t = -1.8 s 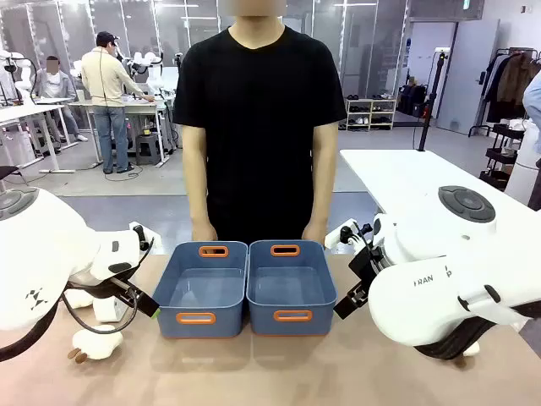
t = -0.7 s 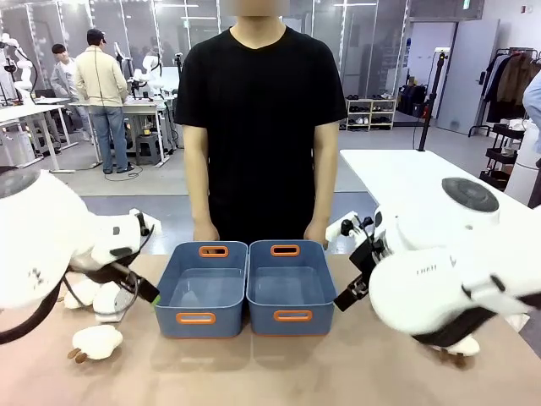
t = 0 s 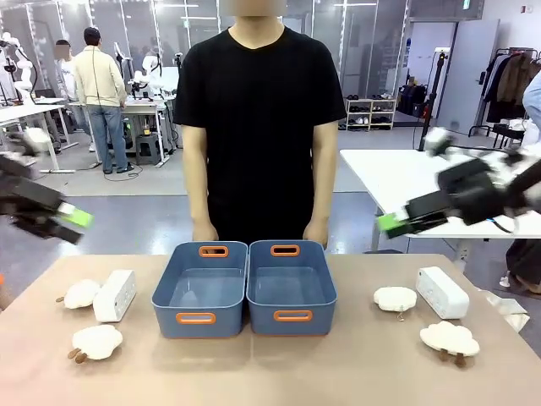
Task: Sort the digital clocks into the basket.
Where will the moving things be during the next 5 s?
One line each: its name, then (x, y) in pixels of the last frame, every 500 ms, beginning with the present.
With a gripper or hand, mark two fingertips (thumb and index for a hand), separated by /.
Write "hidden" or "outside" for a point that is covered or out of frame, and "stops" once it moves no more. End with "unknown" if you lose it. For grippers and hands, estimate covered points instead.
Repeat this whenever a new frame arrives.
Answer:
white plush sheep: (395, 299) (395, 299) (395, 299) (395, 299) (395, 299) (392, 298) (355, 259) (318, 219) (273, 237) (227, 269) (208, 282)
hand on the left: (216, 249)/(210, 256) (216, 249)/(210, 256) (221, 249)/(215, 257) (227, 249)/(220, 257) (237, 244)/(229, 252) (243, 234)/(237, 242) (241, 239)/(234, 247) (239, 244)/(231, 252) (229, 245)/(221, 254) (216, 245)/(209, 255) (217, 249)/(210, 259)
hand on the right: (306, 244)/(313, 254) (306, 244)/(313, 254) (310, 242)/(317, 252) (314, 240)/(321, 251) (365, 255)/(381, 265) (369, 288)/(388, 304) (335, 249)/(353, 267) (301, 209)/(318, 231) (271, 203)/(281, 221) (243, 206)/(243, 219) (297, 212)/(298, 219)
robot's left gripper: (82, 225)/(77, 240) outside outside outside outside outside outside outside outside outside outside
robot's right gripper: (389, 238)/(384, 226) (515, 278)/(527, 248) (532, 282)/(539, 252) stops

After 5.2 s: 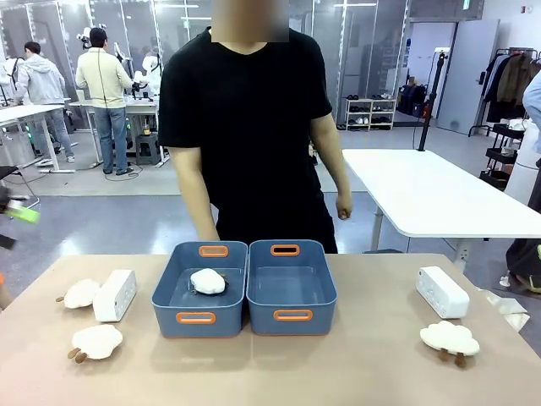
white plush sheep: (81, 294) (81, 294) (81, 294) (81, 294) (81, 294) (81, 294) (81, 294) (109, 281) (156, 258) (202, 236) (211, 293)
hand on the left: (221, 251)/(214, 261) (245, 247)/(238, 255) (260, 238)/(252, 244) (252, 238)/(245, 245) (226, 246)/(218, 255) (170, 261)/(160, 269) (115, 276)/(101, 283) (121, 270)/(107, 278) (168, 250)/(155, 260) (216, 229)/(203, 242) (229, 285)/(215, 304)
hand on the right: (340, 215)/(345, 219) (352, 247)/(353, 252) (355, 254)/(363, 262) (354, 254)/(361, 262) (323, 251)/(329, 261) (306, 249)/(312, 258) (290, 247)/(296, 256) (291, 246)/(297, 256) (304, 246)/(310, 256) (317, 246)/(323, 256) (335, 250)/(341, 255)
robot's left gripper: (33, 222)/(14, 245) (102, 261)/(67, 269) (120, 276)/(83, 280) (126, 293)/(89, 296) (123, 306)/(116, 307) (122, 303)/(113, 304) (128, 303)/(109, 305) stops

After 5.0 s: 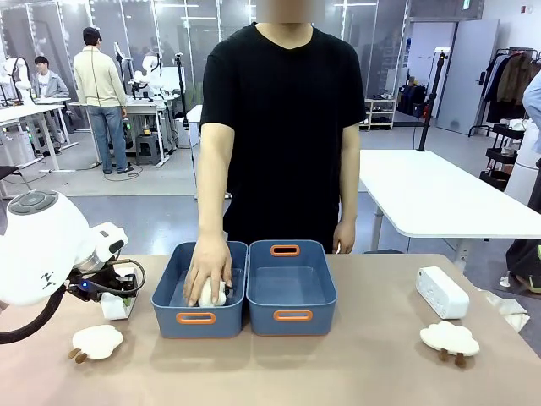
white digital clock: (119, 293) (119, 293) (117, 253) (164, 234) (251, 250) (282, 265) (283, 282) (284, 288) stops
hand on the left: (229, 285)/(215, 304) (241, 225)/(234, 236) (223, 237)/(216, 244) (219, 245)/(212, 255) (209, 245)/(202, 255) (219, 244)/(212, 254) (226, 239)/(218, 248) (233, 237)/(226, 245) (236, 237)/(228, 246) (229, 238)/(222, 248) (224, 239)/(217, 249)
hand on the right: (335, 250)/(341, 255) (346, 252)/(353, 258) (338, 252)/(345, 260) (317, 241)/(324, 251) (311, 238)/(320, 249) (317, 242)/(326, 253) (327, 249)/(335, 256) (337, 252)/(344, 258) (341, 249)/(346, 255) (335, 240)/(336, 247) (341, 246)/(344, 255)
robot's left gripper: (128, 303)/(109, 305) (128, 304)/(109, 305) (126, 262)/(106, 264) (178, 240)/(158, 242) (261, 255)/(239, 257) (293, 273)/(273, 274) (295, 279)/(271, 281) (296, 275)/(268, 277) (253, 255)/(224, 259) (150, 224)/(126, 240) (21, 201)/(16, 232)

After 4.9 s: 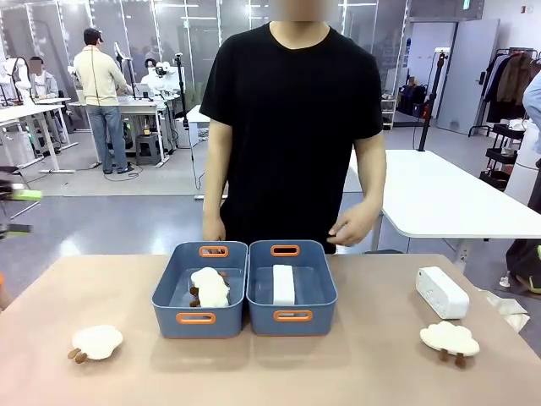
white digital clock: (442, 293) (442, 293) (442, 293) (442, 293) (442, 293) (442, 293) (442, 293) (442, 293) (443, 293) (432, 287) (404, 272)
white plush sheep: (450, 341) (450, 341) (423, 325) (380, 296) (346, 245) (261, 237) (207, 264) (187, 287) (180, 292) stops
hand on the left: (224, 239)/(217, 250) (223, 237)/(214, 245) (224, 237)/(216, 246) (225, 242)/(217, 252) (218, 245)/(211, 255) (204, 242)/(196, 252) (194, 240)/(186, 249) (202, 241)/(195, 251) (227, 244)/(219, 254) (243, 246)/(234, 255) (239, 247)/(230, 255)
hand on the right: (330, 233)/(328, 240) (385, 301)/(410, 316) (392, 314)/(421, 333) (364, 287)/(381, 305) (337, 237)/(350, 254) (257, 224)/(256, 244) (203, 245)/(191, 261) (238, 230)/(228, 240) (312, 227)/(308, 236) (352, 242)/(353, 250) (346, 237)/(349, 247)
robot's left gripper: (49, 200)/(40, 229) outside outside outside stops
robot's right gripper: (533, 285)/outside (533, 285)/outside (533, 285)/outside (533, 285)/outside (531, 290)/(522, 272) (494, 281)/(470, 293) (492, 277)/(468, 291) (459, 274)/(435, 288) (451, 291)/(429, 302) (448, 295)/(429, 303) (445, 284)/(427, 292)

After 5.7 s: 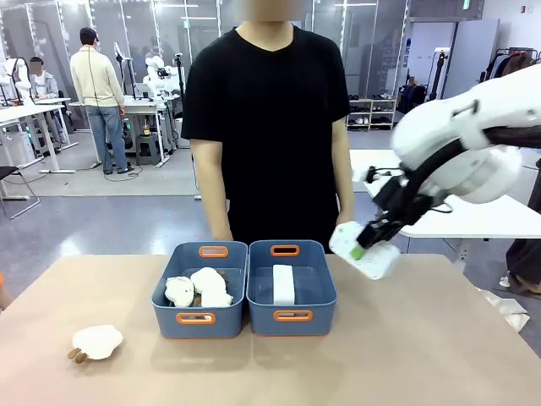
white digital clock: (364, 250) (324, 256) (311, 270) (308, 279) (305, 288) stops
white plush sheep: (96, 343) (96, 343) (96, 343) (98, 343) (99, 343) (121, 317) (145, 279) (167, 255) (218, 260) (228, 278) (228, 275)
hand on the left: (233, 248)/(225, 256) (233, 242)/(224, 249) (193, 239)/(180, 239) (164, 277)/(146, 286) (135, 315)/(112, 333) (140, 304)/(126, 317) (157, 271)/(145, 283) (175, 250)/(160, 261) (227, 248)/(211, 257) (230, 267)/(211, 279) (225, 246)/(210, 254)
hand on the right: (337, 231)/(342, 242) (349, 246)/(353, 254) (347, 250)/(353, 257) (319, 245)/(324, 255) (291, 241)/(295, 253) (285, 241)/(290, 252) (295, 243)/(300, 254) (312, 246)/(318, 256) (320, 248)/(325, 257) (326, 250)/(333, 259) (331, 251)/(338, 260)
robot's right gripper: (364, 255)/(348, 259) (330, 258)/(309, 259) (323, 264)/(300, 261) (327, 265)/(296, 260) (327, 265)/(297, 261) (327, 265)/(297, 261) (327, 264)/(297, 260) (373, 250)/(351, 228) (479, 279)/(481, 239) (495, 286)/(500, 245) (494, 286)/(499, 245)

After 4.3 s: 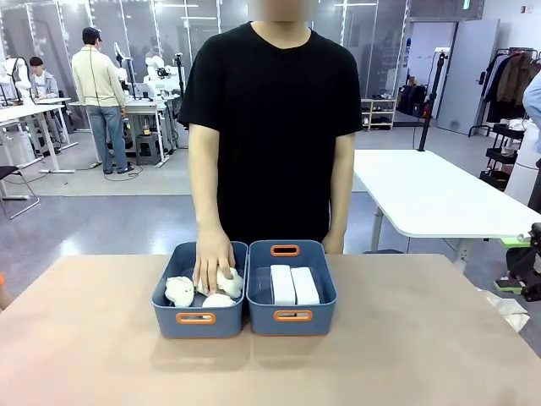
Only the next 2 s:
hand on the left: (231, 277)/(213, 292) (228, 250)/(209, 259) (219, 239)/(211, 248) (203, 245)/(196, 254) (188, 251)/(181, 260)
hand on the right: (323, 250)/(329, 258) (331, 251)/(338, 260) (330, 251)/(337, 260) (316, 245)/(322, 254) (301, 239)/(308, 249)

